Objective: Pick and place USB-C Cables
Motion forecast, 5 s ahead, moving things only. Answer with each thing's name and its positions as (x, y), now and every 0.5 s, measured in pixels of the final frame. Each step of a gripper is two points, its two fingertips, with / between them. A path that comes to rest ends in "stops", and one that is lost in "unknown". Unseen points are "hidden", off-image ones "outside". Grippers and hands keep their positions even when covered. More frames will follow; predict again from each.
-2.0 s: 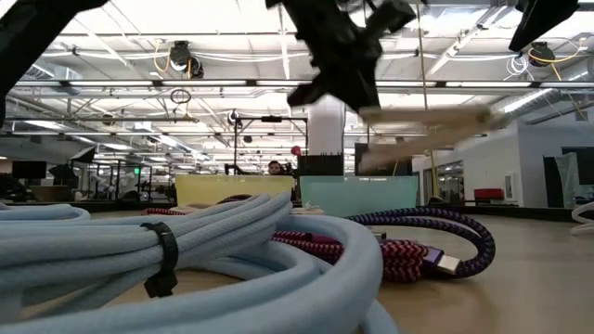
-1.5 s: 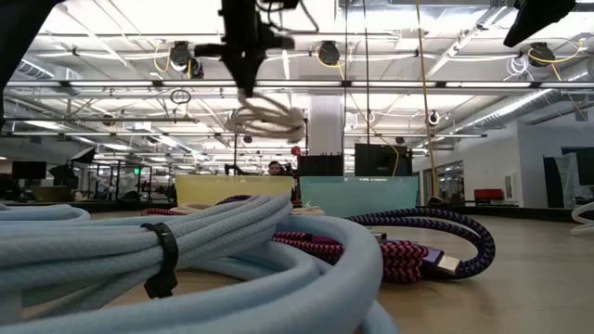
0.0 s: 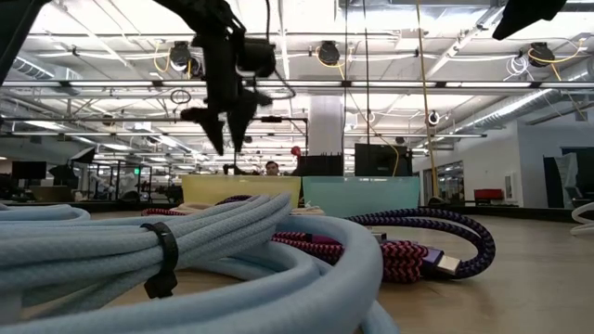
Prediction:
robot's left gripper: (222, 154)/(239, 151) outside outside outside (156, 9)/(157, 3) outside outside outside outside outside outside
robot's right gripper: (504, 21)/(495, 42) (478, 21)/(473, 40) outside outside (338, 19)/(337, 59) (306, 103)/(314, 136) (293, 153)/(305, 175) (306, 176)/(319, 201) (335, 225)/(345, 243) (348, 239)/(351, 245) (277, 10)/(277, 11)

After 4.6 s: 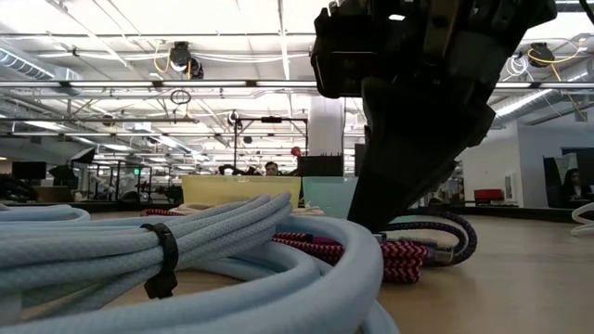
purple and black braided cable: (385, 236) hidden hidden (386, 120) (384, 126) hidden hidden hidden hidden hidden hidden
robot's left gripper: outside outside outside outside outside outside outside outside outside outside (142, 36)/(146, 27)
robot's right gripper: (348, 239)/(349, 241) outside outside (396, 114)/(396, 114) (377, 135)/(377, 135) (339, 163)/(339, 163) (333, 177)/(333, 177) (312, 175)/(323, 179) outside outside outside

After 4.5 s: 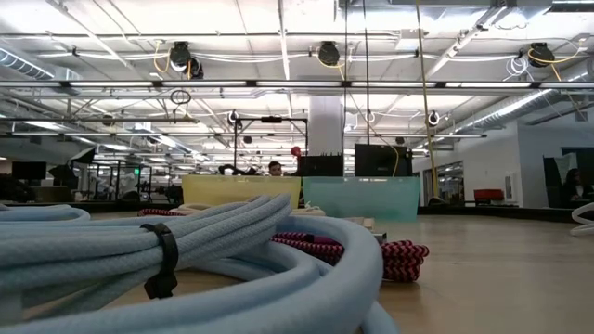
beige coiled cable: (271, 217) (271, 217) (271, 217) (272, 202) (275, 129) (263, 102) (248, 154) (244, 174) stops
robot's left gripper: outside (142, 36)/(146, 27) (178, 157)/(168, 163) (226, 216)/(243, 218) (231, 170)/(233, 169) (221, 82)/(223, 81) (222, 155)/(224, 155) (204, 179)/(209, 180) (227, 145)/(234, 143) outside outside

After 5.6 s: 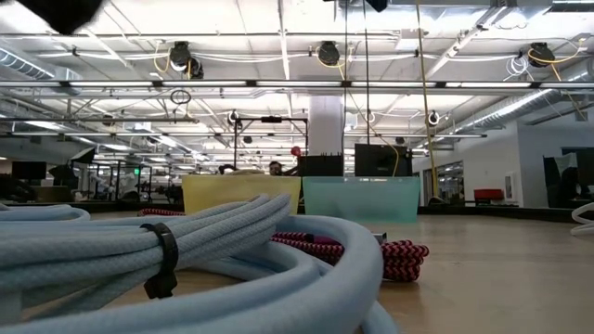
small gray bundled cable: hidden hidden hidden (181, 7) hidden hidden hidden hidden hidden hidden (384, 113)
light blue coiled cable: (39, 218) (40, 218) (54, 217) (72, 218) stops
robot's right gripper: outside outside outside outside outside outside outside outside outside outside (374, 114)/(376, 116)

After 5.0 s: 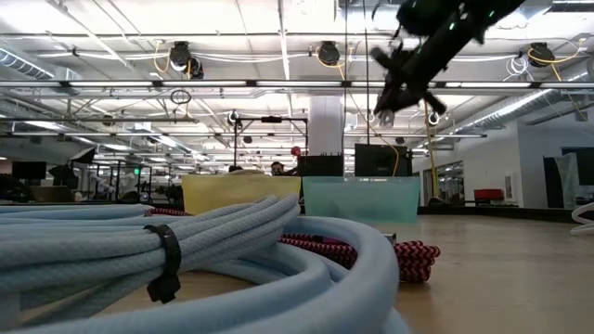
small gray bundled cable: (384, 113) (386, 167) hidden hidden hidden hidden hidden hidden hidden hidden hidden
light blue coiled cable: (72, 218) (72, 218) (72, 218) (72, 218) (72, 218) (70, 218) (86, 191) (197, 88) (243, 133) (250, 166) (252, 171)
robot's left gripper: outside outside outside outside (123, 116)/(106, 115) (87, 222)/(23, 239) (44, 229)/(41, 230) (189, 88)/(189, 87) (220, 139)/(221, 139) (227, 178)/(227, 178) (225, 180)/(225, 180)
robot's right gripper: (374, 114)/(376, 116) (366, 166)/(369, 167) (346, 128)/(362, 142) outside outside outside outside outside outside outside outside

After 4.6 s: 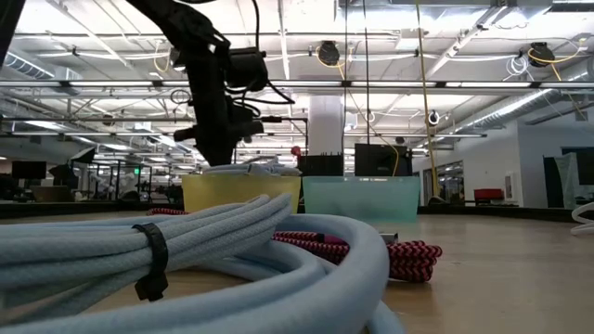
light blue coiled cable: (251, 171) (252, 172) (258, 173) (263, 173) stops
pink and black braided cable: (319, 246) (319, 246) (319, 246) (319, 246) (319, 246) (319, 246) (319, 246) (319, 246) (274, 111) (298, 122) (324, 141)
robot's left gripper: (226, 180)/(227, 180) (224, 180)/(225, 180) (226, 195)/(229, 195) (228, 134)/(232, 133) outside outside outside outside outside outside outside
robot's right gripper: outside outside outside outside outside (325, 25)/(337, 96) (252, 115)/(274, 152) (260, 261)/(281, 259) (253, 140)/(255, 142) (339, 69)/(341, 69) (320, 151)/(322, 151)

